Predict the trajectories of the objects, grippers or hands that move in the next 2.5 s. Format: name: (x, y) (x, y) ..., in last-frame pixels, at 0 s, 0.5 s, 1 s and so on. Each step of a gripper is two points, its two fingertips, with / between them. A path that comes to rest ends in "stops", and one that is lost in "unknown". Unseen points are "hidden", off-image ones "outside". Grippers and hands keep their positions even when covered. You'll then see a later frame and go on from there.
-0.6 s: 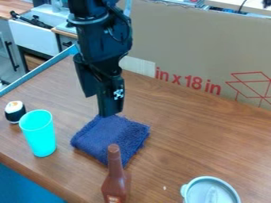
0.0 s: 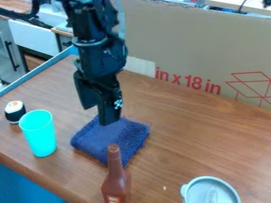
folded blue towel: (111, 137) (113, 135) (121, 121) (130, 108) (126, 110) (120, 115)
black robot gripper: (90, 106)/(109, 123) (91, 123)/(111, 136) (100, 115)/(119, 126) (108, 107)/(127, 116) (103, 111)/(123, 120) (97, 117)/(116, 125)

